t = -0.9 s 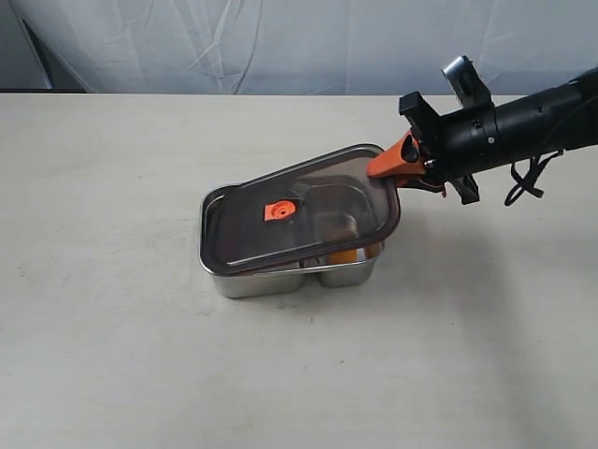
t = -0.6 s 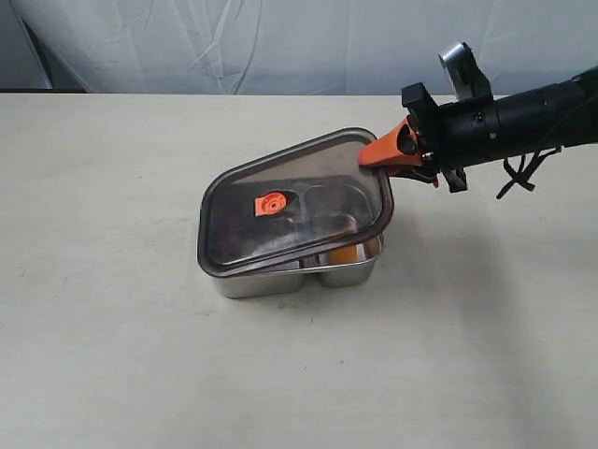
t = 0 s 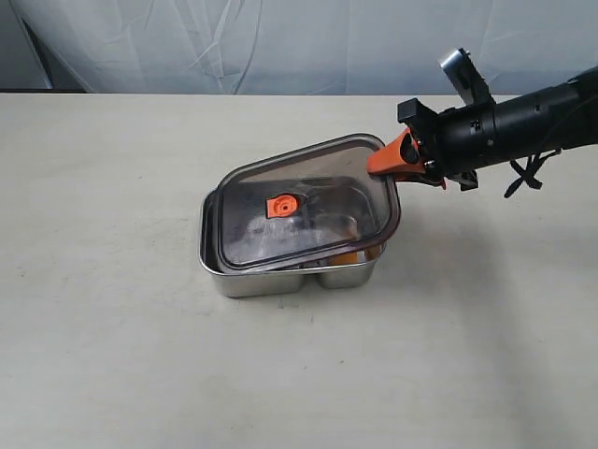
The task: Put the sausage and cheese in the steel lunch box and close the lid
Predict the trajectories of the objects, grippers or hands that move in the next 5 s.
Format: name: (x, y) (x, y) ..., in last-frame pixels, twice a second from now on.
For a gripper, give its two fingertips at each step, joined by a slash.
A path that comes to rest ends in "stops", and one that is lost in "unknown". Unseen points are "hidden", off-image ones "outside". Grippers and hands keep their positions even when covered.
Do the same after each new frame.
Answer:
tinted lid with orange valve: (307, 203) (288, 189) (295, 209) (294, 213) (293, 217) (292, 221) stops
robot's left gripper: outside outside outside outside outside outside outside (20, 148)/(21, 150) (219, 168)/(219, 169) (250, 237)/(250, 238) (256, 226)/(256, 227)
robot's right gripper: (367, 169)/(375, 175) (349, 138)/(354, 149) (361, 171)/(368, 179) (355, 173)/(362, 180) (358, 176)/(365, 183) (357, 183)/(382, 199) (379, 209)/(408, 222) (404, 166)/(405, 166) (352, 192)/(352, 192) (353, 214)/(353, 214) (354, 210)/(354, 210)

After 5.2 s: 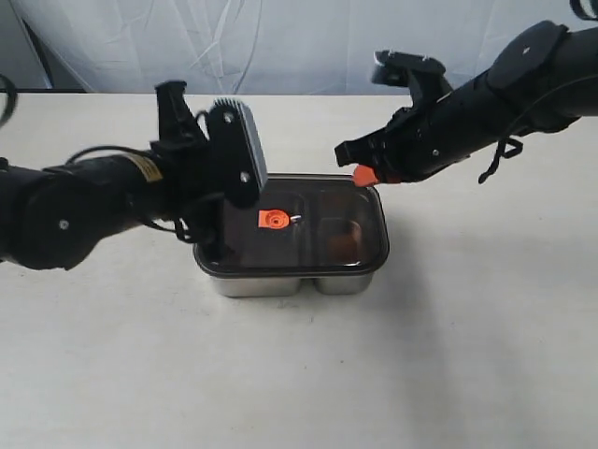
robot's left gripper: (254, 161)/(254, 162) (113, 21)/(114, 22) outside outside outside outside outside stops
robot's right gripper: (358, 178)/(358, 178) (415, 131)/(415, 131) (462, 222)/(462, 221) (462, 221)/(463, 220) (462, 221)/(463, 220) (462, 221)/(463, 220) (462, 220)/(462, 220) (481, 198)/(482, 198) outside outside outside

